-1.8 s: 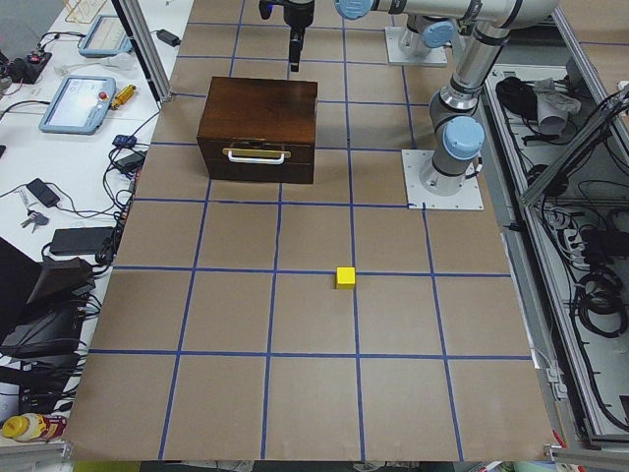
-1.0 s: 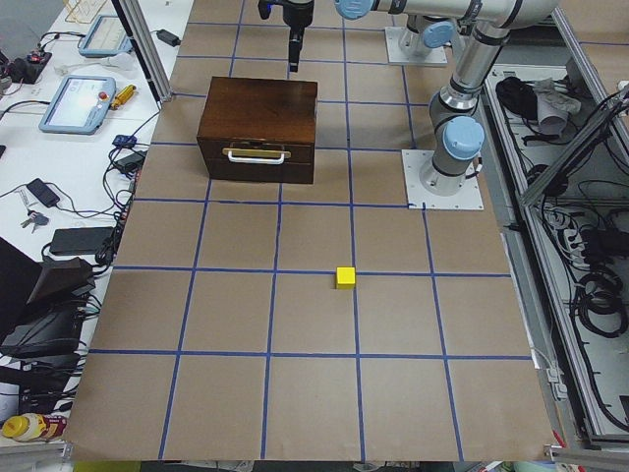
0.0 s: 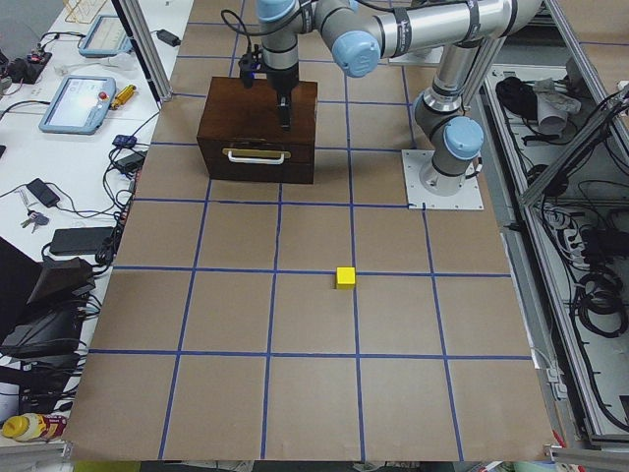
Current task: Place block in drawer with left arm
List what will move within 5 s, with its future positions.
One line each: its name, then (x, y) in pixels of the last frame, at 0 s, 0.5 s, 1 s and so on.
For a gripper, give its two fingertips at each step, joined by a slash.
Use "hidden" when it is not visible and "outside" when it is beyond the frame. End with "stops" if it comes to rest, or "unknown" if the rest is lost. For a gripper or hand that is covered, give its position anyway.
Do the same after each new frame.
wooden drawer with white handle: (258, 135) (258, 135) (258, 135) (258, 135) (258, 135) (258, 135) (258, 135) (258, 137) (258, 141) (257, 147) (257, 155)
robot's left gripper: (286, 143)/(287, 118) (277, 190)/(281, 162) (268, 194)/(272, 166) (264, 186)/(267, 158) (264, 181)/(266, 153) (264, 184)/(264, 156) (264, 187)/(264, 160) (263, 192)/(263, 164) (264, 198)/(264, 171) (266, 206)/(266, 179) (269, 215)/(268, 187)

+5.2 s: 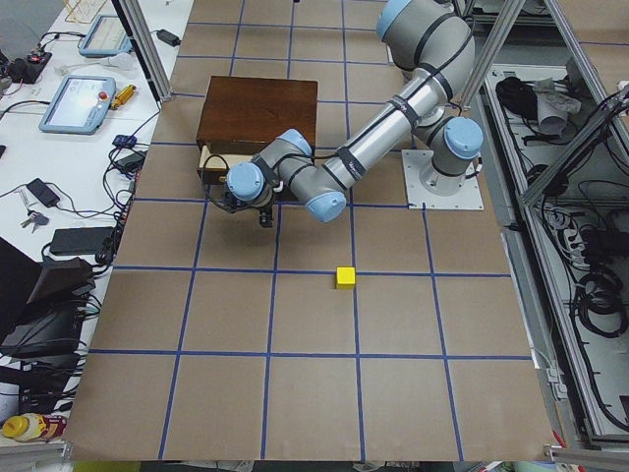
wooden drawer with white handle: (257, 159) (256, 163) (255, 167) (255, 173) stops
robot's left gripper: (271, 219)/(270, 191) (273, 224)/(271, 196) (274, 230)/(272, 201) (276, 234)/(274, 205) (271, 226)/(270, 197) (283, 208)/(282, 178) (301, 175)/(300, 145) (305, 141)/(303, 113) (296, 102)/(295, 78) (293, 78)/(294, 57) (291, 75)/(293, 56)

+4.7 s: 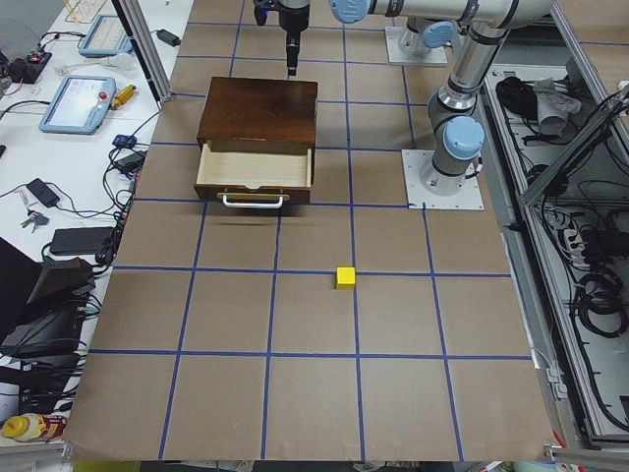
robot's left gripper: (292, 75)/(294, 55) (291, 75)/(292, 56) (291, 75)/(292, 55) (290, 84)/(295, 64) (292, 116)/(301, 94) (307, 162)/(320, 137) (323, 222)/(346, 200) (328, 254)/(358, 243) (336, 266)/(366, 261) (335, 273)/(365, 270) (333, 276)/(362, 274)

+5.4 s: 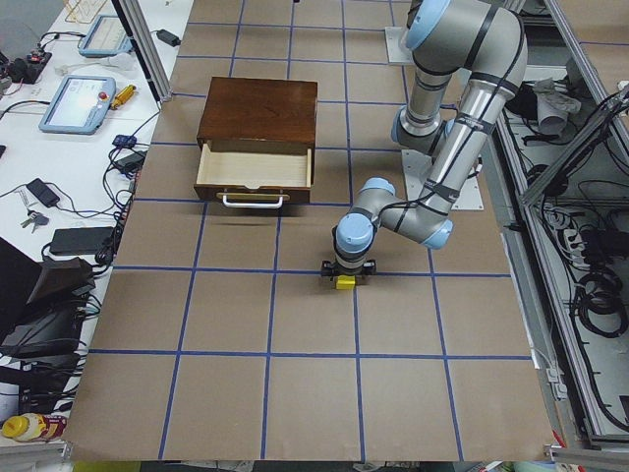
yellow block: (345, 278) (345, 278) (346, 278) (346, 278) (344, 278) (331, 265) (317, 252) (302, 235) (280, 203) (272, 185) (266, 171)
robot's left gripper: (332, 278)/(361, 277) (332, 280)/(361, 280) (335, 282)/(358, 282) (336, 281)/(353, 281) (336, 281)/(353, 281) (334, 280)/(351, 279) (321, 269)/(339, 268) (291, 240)/(311, 239) (267, 199)/(286, 198) (258, 170)/(276, 169) (260, 173)/(277, 172)

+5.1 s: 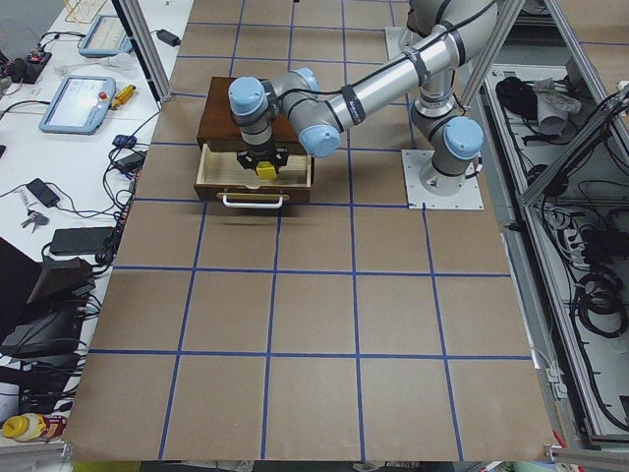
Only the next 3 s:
robot's left gripper: (260, 174)/(277, 172) (253, 171)/(279, 168) (256, 146)/(286, 142) (277, 120)/(305, 109) (288, 98)/(304, 80) (294, 78)/(298, 59) (299, 74)/(299, 55)

